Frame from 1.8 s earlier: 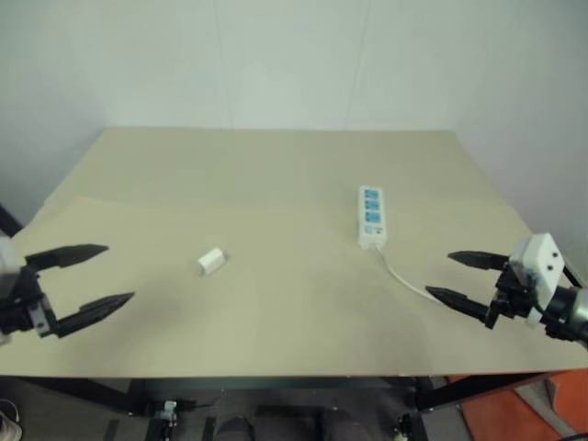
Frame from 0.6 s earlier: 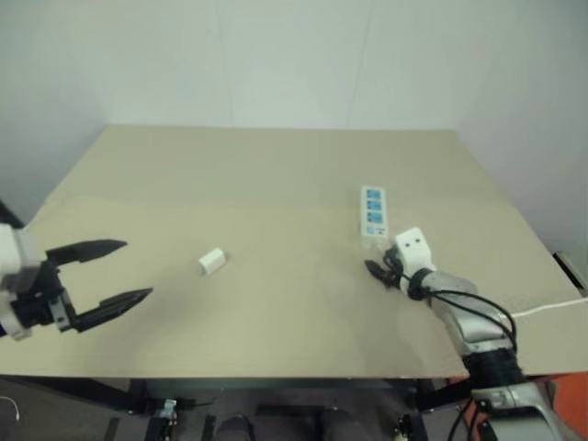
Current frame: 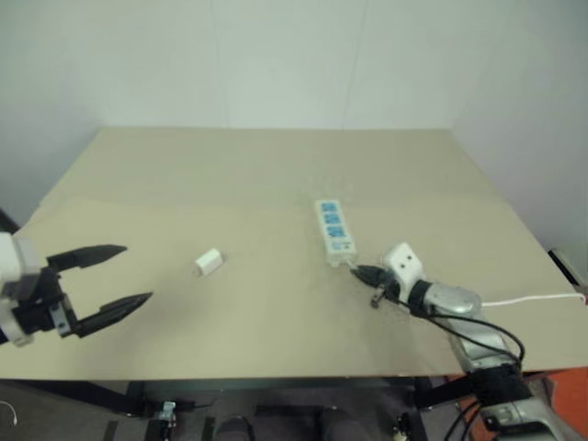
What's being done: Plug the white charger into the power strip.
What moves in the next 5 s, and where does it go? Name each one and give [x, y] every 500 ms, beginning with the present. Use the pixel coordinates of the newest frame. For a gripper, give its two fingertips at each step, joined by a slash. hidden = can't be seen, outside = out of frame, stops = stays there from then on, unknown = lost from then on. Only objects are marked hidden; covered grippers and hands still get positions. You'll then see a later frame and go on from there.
white power strip with blue sockets: [335, 232] [316, 248] [316, 248] [314, 247] [312, 242] [295, 268] [282, 296] [278, 299] [275, 303] stops
left gripper: [128, 248]/[153, 293] [133, 251]/[157, 296] [139, 251]/[160, 295] [140, 250]/[160, 295] [141, 249]/[161, 295] [157, 213]/[172, 259] [175, 197]/[181, 237] [191, 223]/[179, 253] [207, 248]/[177, 270] [208, 263]/[180, 277] [207, 268]/[185, 276]
right gripper: [355, 266]/[350, 270] [360, 271]/[345, 295] [349, 254]/[322, 267] [341, 254]/[311, 264] [336, 249]/[309, 259] [324, 262]/[307, 288] [311, 280]/[303, 317] [307, 283]/[299, 320] [302, 286]/[296, 324] stops

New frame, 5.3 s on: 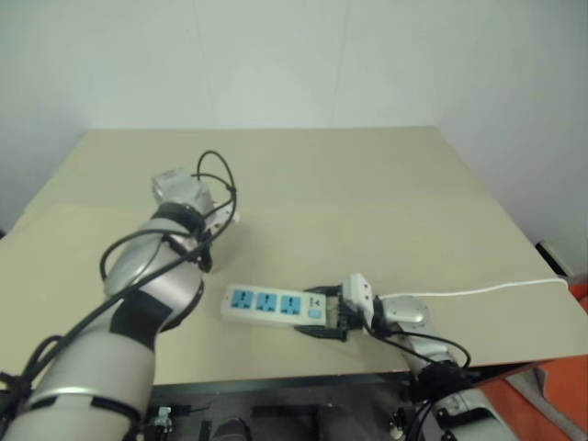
white charger: hidden [208, 254] [256, 177] [268, 253] [276, 289] [285, 296] [288, 301] [288, 305] [287, 308] stops
left gripper: [207, 271]/[188, 276] [220, 255]/[201, 252] [259, 168]/[265, 175] [270, 237]/[275, 257] [277, 276]/[281, 296] [286, 282]/[290, 302] [288, 288]/[292, 307] [288, 292]/[292, 311] [288, 296]/[292, 315] [287, 298]/[291, 317] [285, 297]/[288, 322]

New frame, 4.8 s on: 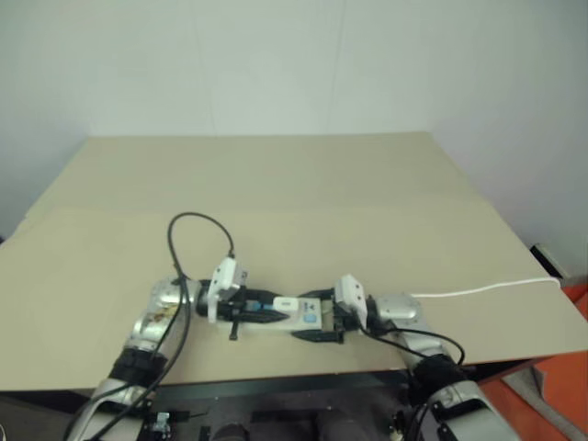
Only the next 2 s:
white power strip with blue sockets: [269, 314] [269, 314] [269, 314] [278, 311] [283, 310]
white charger: [285, 311] [285, 311] [285, 311] [294, 308] [300, 306]
left gripper: [287, 299]/[290, 317] [283, 295]/[286, 331] [251, 240]/[250, 283] [227, 239]/[229, 282] [205, 244]/[209, 285]
right gripper: [297, 296]/[290, 333] [297, 296]/[290, 333] [293, 295]/[288, 335] [344, 284]/[339, 324] [390, 273]/[383, 313]

